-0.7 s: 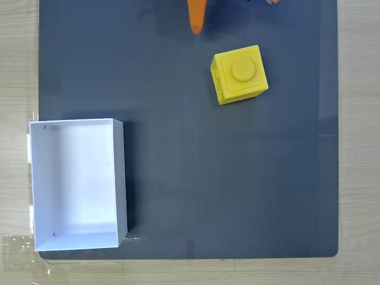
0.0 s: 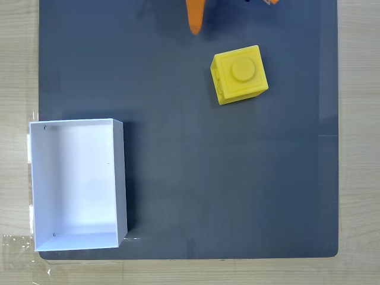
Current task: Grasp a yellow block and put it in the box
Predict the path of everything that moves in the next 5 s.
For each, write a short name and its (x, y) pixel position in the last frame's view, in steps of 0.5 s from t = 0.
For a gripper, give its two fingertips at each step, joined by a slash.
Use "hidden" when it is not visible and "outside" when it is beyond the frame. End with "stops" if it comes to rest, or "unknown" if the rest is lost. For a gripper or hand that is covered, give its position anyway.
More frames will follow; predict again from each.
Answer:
yellow block: (239, 75) (239, 75) (239, 75) (239, 75) (239, 75) (239, 75) (239, 74) (230, 86) (183, 150) (125, 203) (50, 207)
gripper: (204, 31)/(204, 29) (205, 31)/(204, 29) (205, 32)/(204, 30) (208, 35)/(208, 33) (240, 44)/(236, 32) (234, 48)/outside (241, 53)/outside (240, 57)/(226, 26) (259, 82)/(241, 50) (106, 184)/(113, 147) (65, 189)/(78, 158)

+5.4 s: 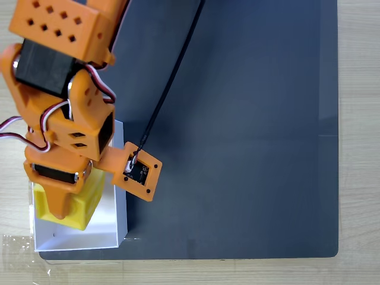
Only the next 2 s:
yellow block: (69, 195) (74, 202) (85, 200) stops
gripper: (81, 180)/(91, 151) (87, 181)/(96, 135) (116, 153)/(130, 117) (210, 21)/(210, 21) (204, 28)/(204, 28)

